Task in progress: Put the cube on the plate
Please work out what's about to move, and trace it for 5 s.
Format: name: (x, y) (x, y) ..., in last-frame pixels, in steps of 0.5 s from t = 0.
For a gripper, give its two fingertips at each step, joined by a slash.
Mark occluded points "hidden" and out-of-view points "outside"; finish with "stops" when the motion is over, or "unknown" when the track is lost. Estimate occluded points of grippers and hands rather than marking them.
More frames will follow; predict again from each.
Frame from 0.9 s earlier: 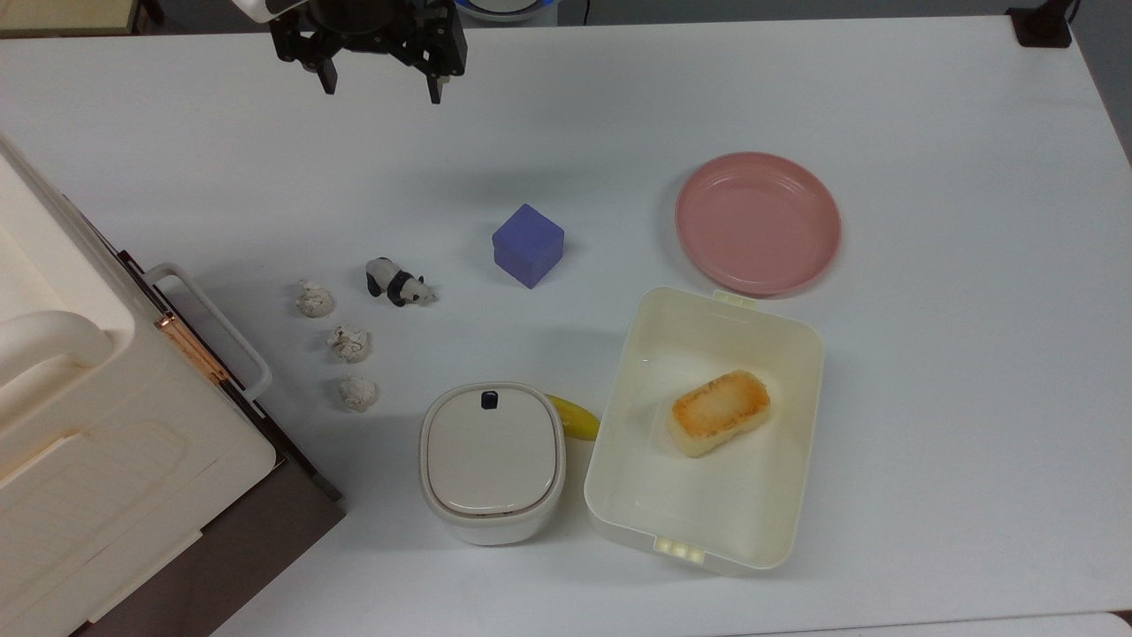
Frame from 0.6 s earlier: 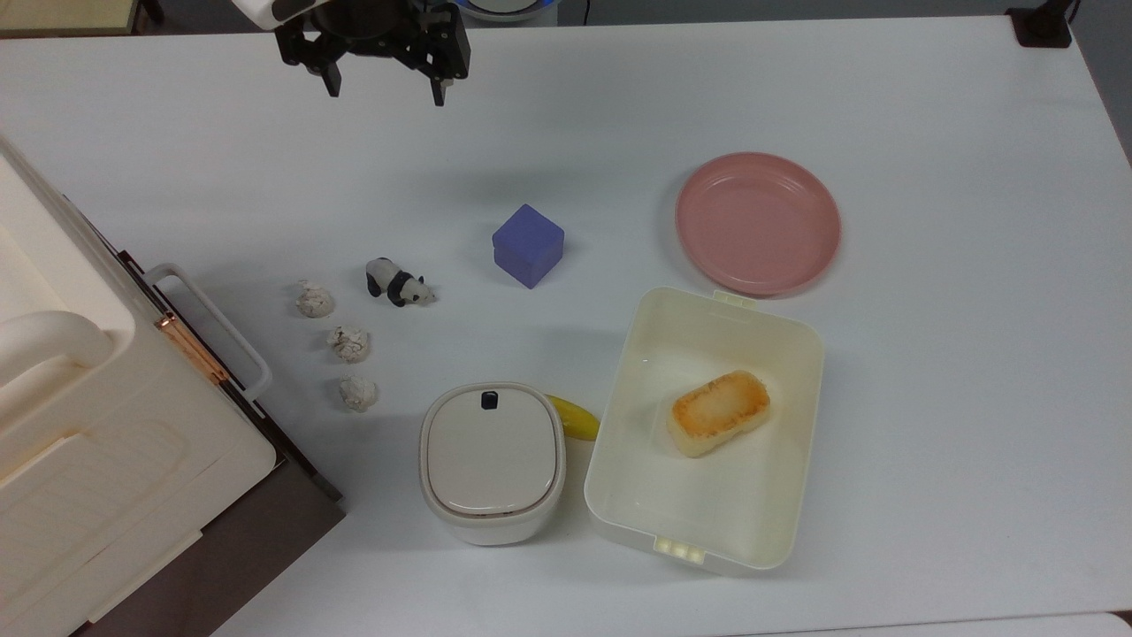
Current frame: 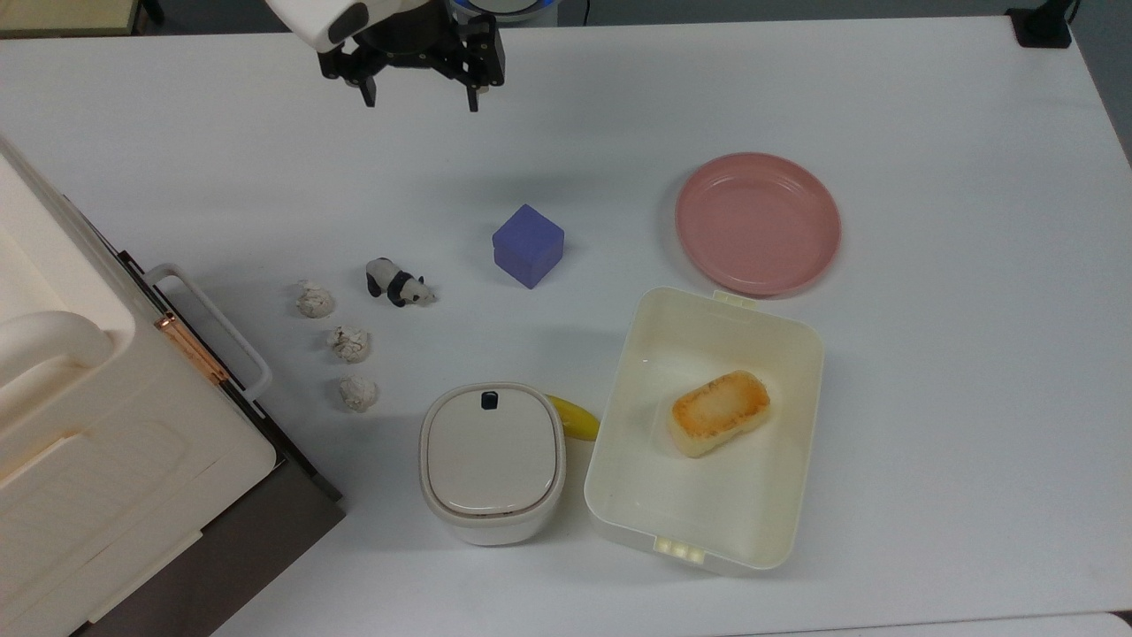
purple cube: (529, 244) (529, 244) (529, 244) (532, 244) (536, 239) (546, 234) (584, 215) (657, 192) (757, 199) (759, 216) (759, 216)
gripper: (376, 98)/(469, 102) (444, 148)/(530, 139) (478, 241)/(540, 206) (500, 257)/(550, 219) (512, 256)/(560, 217) (519, 255)/(565, 220) (571, 228)/(611, 201) (628, 204)/(672, 180) (728, 206)/(783, 189) (712, 193)/(784, 179) (525, 98)/(616, 109)

